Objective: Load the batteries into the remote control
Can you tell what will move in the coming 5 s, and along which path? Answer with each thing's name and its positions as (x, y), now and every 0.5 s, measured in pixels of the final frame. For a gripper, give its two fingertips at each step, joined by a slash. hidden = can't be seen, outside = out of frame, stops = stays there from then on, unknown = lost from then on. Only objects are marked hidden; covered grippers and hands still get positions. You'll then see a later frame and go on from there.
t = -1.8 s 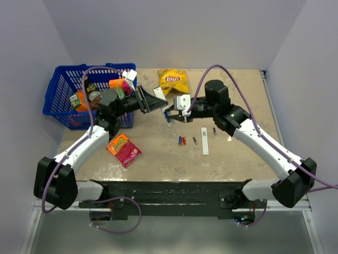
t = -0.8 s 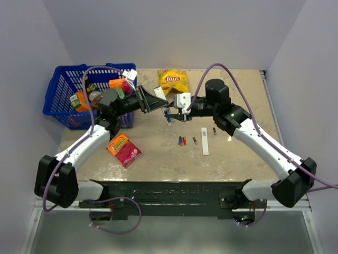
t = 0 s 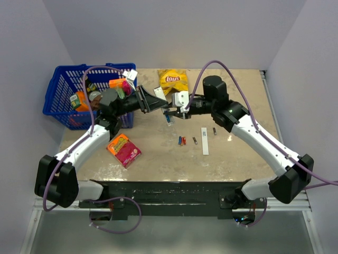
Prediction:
white remote control: (164, 106) (164, 106) (165, 106) (163, 102) (158, 100) (152, 103) (148, 111) (146, 114) stops
blue battery: (168, 119) (168, 119) (168, 119) (168, 113) (163, 110) (156, 113) (152, 121) (149, 125) stops
red battery: (183, 141) (183, 141) (183, 141) (183, 141) (183, 141) (183, 141) (183, 141) (183, 141) (183, 141) (189, 141) (193, 141)
red battery: (185, 141) (185, 141) (185, 141) (185, 141) (185, 141) (185, 141) (185, 141) (185, 141) (186, 141) (192, 140) (197, 138)
robot's left gripper: (167, 102)/(168, 102) (167, 102)/(168, 102) (167, 103)/(168, 103) (167, 97)/(168, 97) (163, 93)/(164, 93) (150, 99)/(153, 99) (148, 107)/(151, 108) (145, 110)/(149, 111) stops
robot's right gripper: (164, 113)/(164, 108) (164, 114)/(164, 111) (163, 114)/(163, 112) (163, 119)/(163, 119) (166, 126)/(165, 121) (170, 120)/(176, 106) (174, 133)/(184, 129) (177, 138)/(182, 136) (177, 141)/(181, 139) (177, 144)/(181, 142) (175, 145)/(178, 143)

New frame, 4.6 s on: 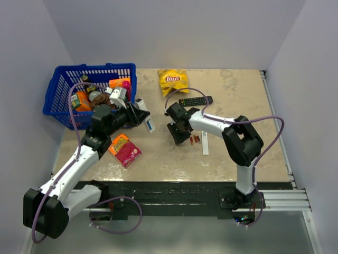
white remote control: (146, 115) (145, 116) (144, 117) (143, 118) (143, 118) (143, 118) (144, 120) (146, 122) (149, 121) (152, 120) (153, 120)
blue battery: (149, 126) (148, 127) (147, 128) (147, 129) (146, 129) (146, 129) (148, 130) (150, 132) (154, 131) (156, 130) (157, 130)
blue battery: hidden hidden hidden (180, 141) (179, 141) (178, 142) (177, 147) (174, 142) (166, 133) (162, 130) (161, 129)
robot's left gripper: (145, 111)/(149, 112) (145, 112)/(149, 112) (145, 114)/(148, 114) (142, 114)/(146, 115) (142, 114)/(146, 115) (142, 114)/(146, 115) (142, 113)/(146, 114) (146, 119)/(149, 119) (149, 116)/(152, 116) (152, 116)/(154, 116) (154, 117)/(157, 117)
robot's right gripper: (177, 144)/(180, 142) (175, 146)/(179, 144) (179, 137)/(181, 128) (182, 140)/(181, 133) (181, 143)/(180, 136) (180, 141)/(180, 139) (180, 152)/(180, 151) (176, 145)/(177, 144) (164, 128)/(165, 127) (165, 134)/(166, 133) (163, 132)/(164, 132)

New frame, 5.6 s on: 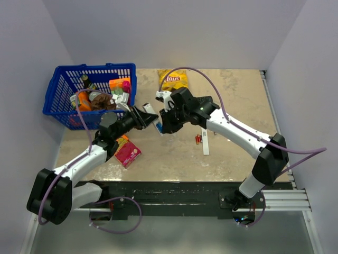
white remote control: (155, 119) (156, 117) (157, 116) (160, 117) (161, 118) (162, 119) (160, 121) (150, 117) stops
blue battery: (159, 128) (160, 125) (162, 125) (164, 125) (166, 127) (167, 128) (165, 130) (156, 126) stops
blue battery: (160, 127) (162, 124) (164, 124) (166, 125) (168, 126) (176, 149) (181, 166) (183, 167) (183, 168) (182, 168) hidden
robot's left gripper: (156, 116)/(158, 116) (157, 113)/(159, 113) (159, 112)/(160, 111) (161, 113)/(162, 112) (162, 114)/(164, 114) (163, 114)/(164, 114) (161, 118)/(163, 117) (149, 112)/(152, 112) (148, 115)/(152, 115) stops
robot's right gripper: (163, 132)/(164, 131) (165, 129)/(166, 128) (167, 127)/(168, 127) (169, 128)/(170, 127) (171, 130)/(172, 129) (170, 130)/(173, 128) (172, 128)/(177, 124) (184, 158)/(192, 152) (177, 167)/(184, 163) (178, 168)/(181, 165) (180, 162)/(181, 162)

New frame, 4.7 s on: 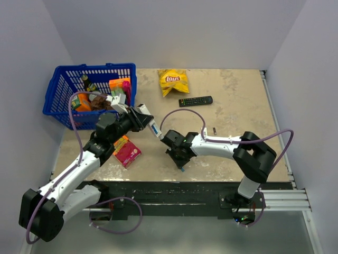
white remote control: (151, 121) (152, 118) (154, 115) (155, 111) (155, 109) (156, 109) stops
blue battery: (155, 130) (157, 127) (160, 123) (161, 120) (161, 118) (161, 118) (161, 118) (161, 117) (161, 118) (162, 118) (163, 120)
blue battery: (181, 168) hidden hidden hidden (164, 113) (163, 115) (163, 116) (163, 116) (163, 116) (164, 117) (165, 119)
robot's left gripper: (149, 116)/(152, 116) (148, 112)/(150, 111) (154, 112)/(155, 110) (157, 108)/(157, 105) (158, 105)/(157, 103) (158, 106)/(157, 104) (158, 106)/(157, 103) (158, 106)/(157, 103) (159, 106)/(157, 103) (159, 107)/(158, 105) (159, 108)/(159, 106)
robot's right gripper: (179, 166)/(180, 166) (177, 150)/(177, 149) (171, 111)/(171, 111) (163, 107)/(163, 107) (162, 110)/(162, 110) (161, 110)/(161, 110) (161, 113)/(162, 111) (162, 117)/(164, 115) (162, 118)/(164, 115) (162, 120)/(165, 116) (157, 107)/(166, 99)

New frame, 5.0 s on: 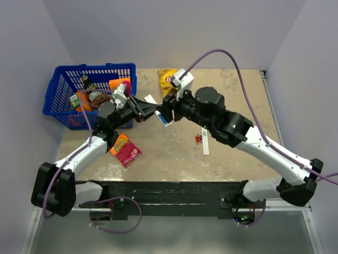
white remote control: (158, 111) (159, 113) (162, 114) (169, 119) (175, 126) (176, 126) (175, 127) (172, 129) stops
blue battery: (163, 120) (163, 122) (166, 123) (172, 128) (177, 135) (177, 135) (176, 136) (172, 139) stops
blue battery: (165, 119) (165, 121) (168, 122) (174, 127) (178, 135) (178, 135) (177, 136) (173, 138) stops
robot's left gripper: (159, 108)/(159, 106) (159, 110)/(160, 108) (162, 111)/(164, 110) (172, 125)/(175, 124) (174, 125)/(178, 124) (171, 124)/(175, 124) (174, 125)/(178, 125) (169, 127)/(174, 128) stops
robot's right gripper: (157, 107)/(166, 99) (161, 123)/(167, 118) (180, 131)/(186, 129) (182, 139)/(187, 138) (182, 142)/(187, 140) (182, 144)/(188, 142) (183, 143)/(189, 142) (182, 143)/(188, 142) (179, 135)/(184, 136) (176, 135)/(180, 137) (175, 133)/(179, 135)

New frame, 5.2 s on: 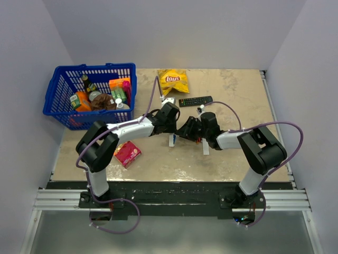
blue battery: (175, 139) (175, 139) (174, 139) (174, 138) (174, 138) (174, 138) (173, 138) (173, 138) (175, 140) (178, 142) (187, 153)
robot's right gripper: (175, 133)/(179, 135) (175, 132)/(179, 135) (175, 133)/(179, 135) (176, 135)/(180, 137) (177, 135)/(181, 137) (175, 131)/(179, 133) (173, 133)/(177, 135) (174, 133)/(178, 136) (176, 134)/(180, 137) (179, 134)/(183, 136) (181, 132)/(186, 132)

